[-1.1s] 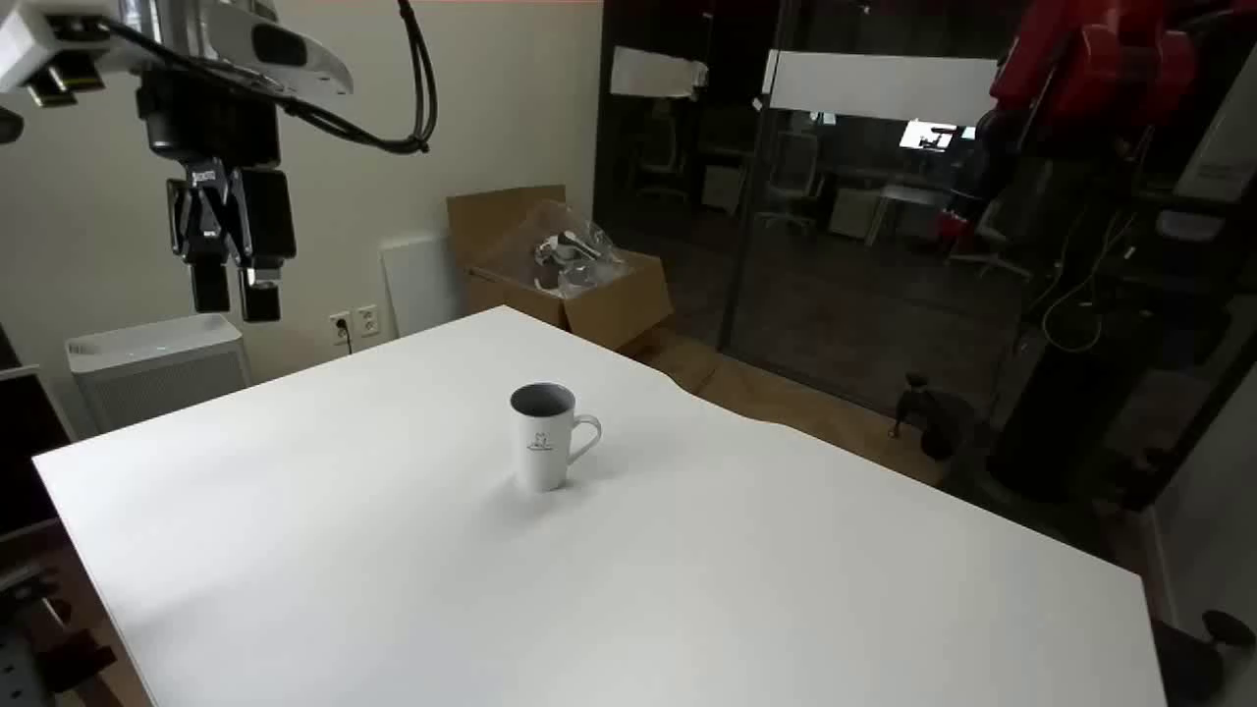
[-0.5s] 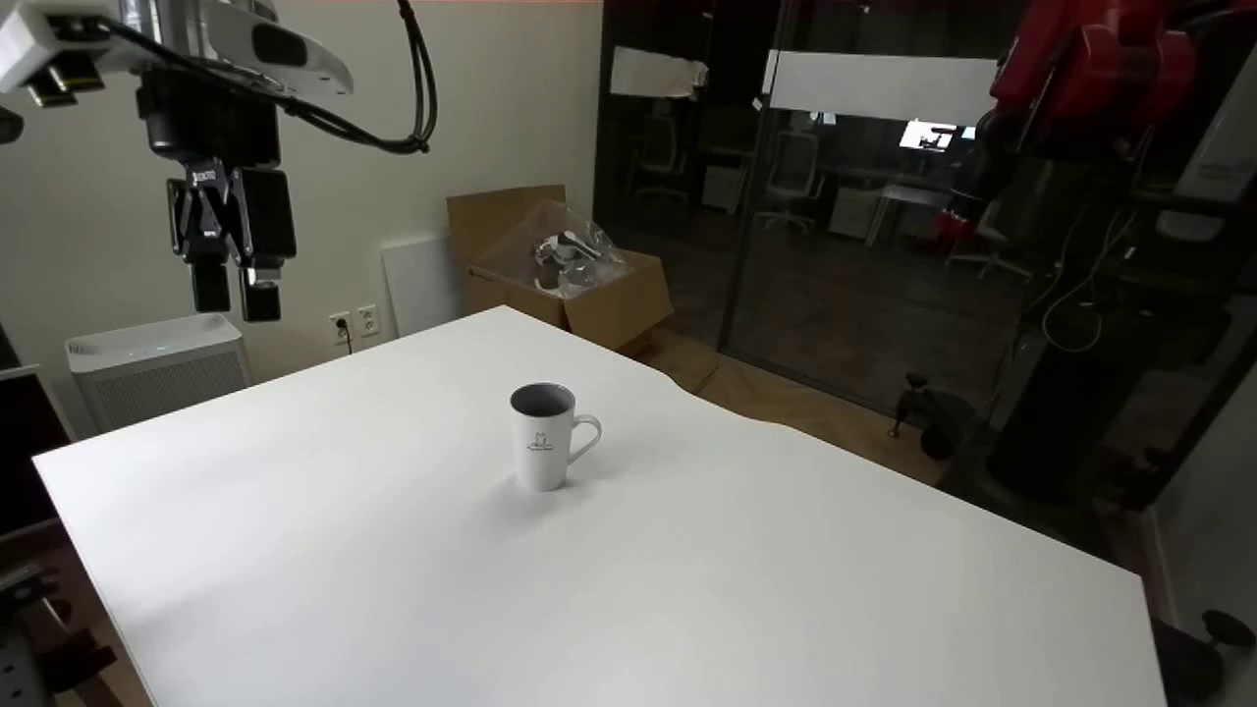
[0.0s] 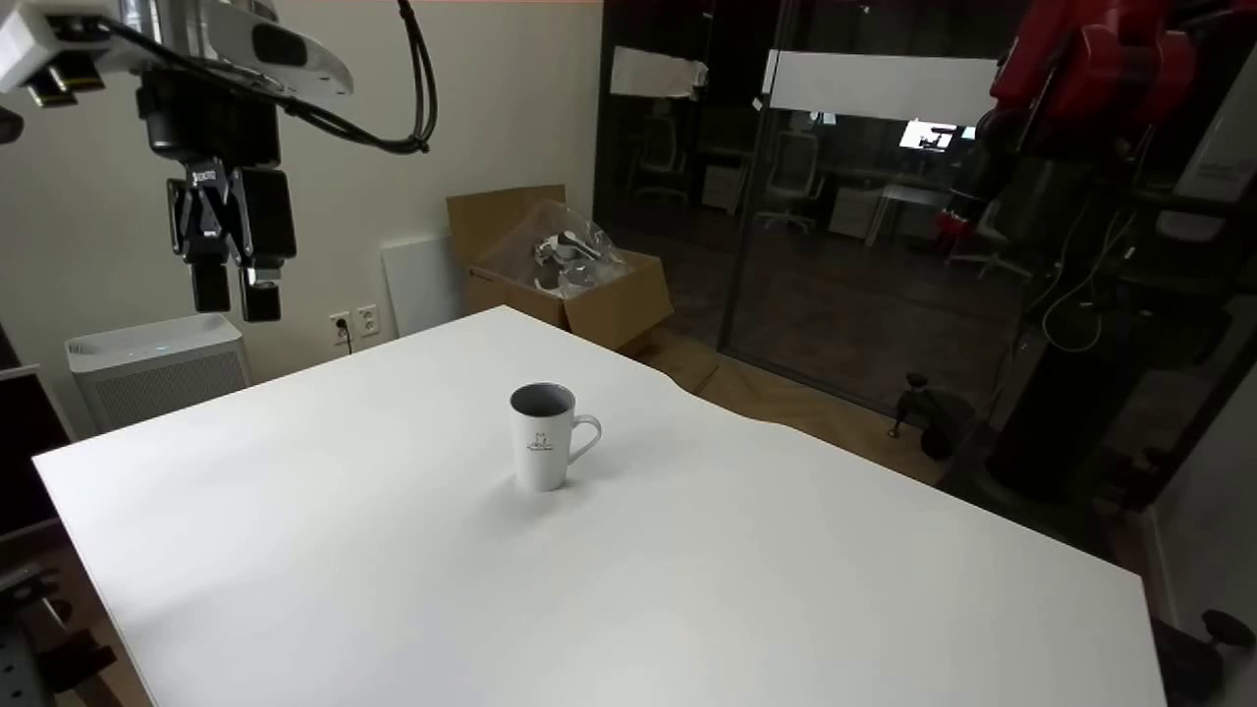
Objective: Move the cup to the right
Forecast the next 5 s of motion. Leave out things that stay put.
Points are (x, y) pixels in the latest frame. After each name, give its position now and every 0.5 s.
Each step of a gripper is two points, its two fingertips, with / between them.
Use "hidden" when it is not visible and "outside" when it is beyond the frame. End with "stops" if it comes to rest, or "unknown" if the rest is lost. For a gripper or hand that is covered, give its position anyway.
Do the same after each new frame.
gripper: (261, 322)/(215, 312) (330, 311)/(290, 299) (491, 324)/(458, 292) (512, 335)/(481, 302) (579, 390)/(557, 347) (574, 410)/(554, 370) (562, 418)/(534, 382) (568, 431)/(537, 395) (572, 449)/(539, 412) (572, 472)/(541, 437) (565, 465)/(551, 450)

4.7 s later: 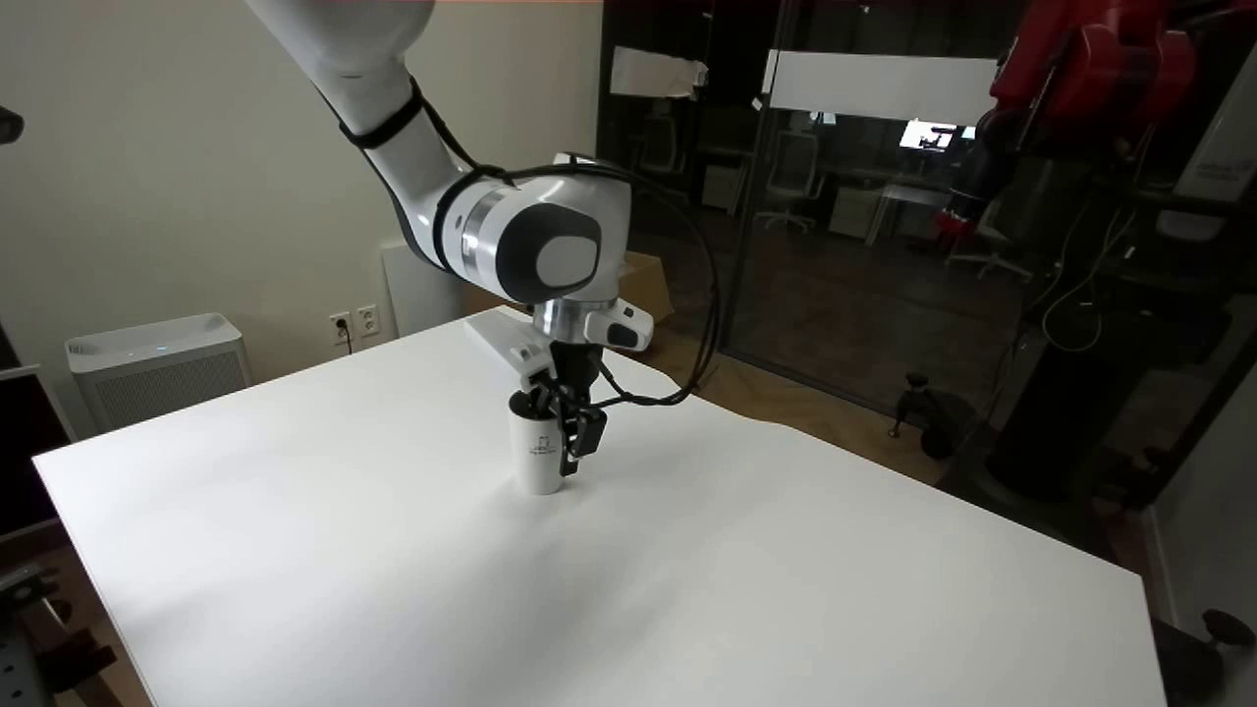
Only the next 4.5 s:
white mug: (544, 440) (546, 442) (542, 440) (534, 436) (526, 433) (509, 473) (493, 513) (479, 549) (482, 573) (489, 575)
gripper: (570, 472)/(547, 447) (558, 456)/(553, 451) (557, 452)/(553, 449) (551, 456)/(547, 452) (533, 448)/(530, 443) (523, 485)/(522, 478) (476, 539)/(478, 531) (464, 566)/(467, 557) (466, 596)/(470, 587) (475, 601)/(485, 575)

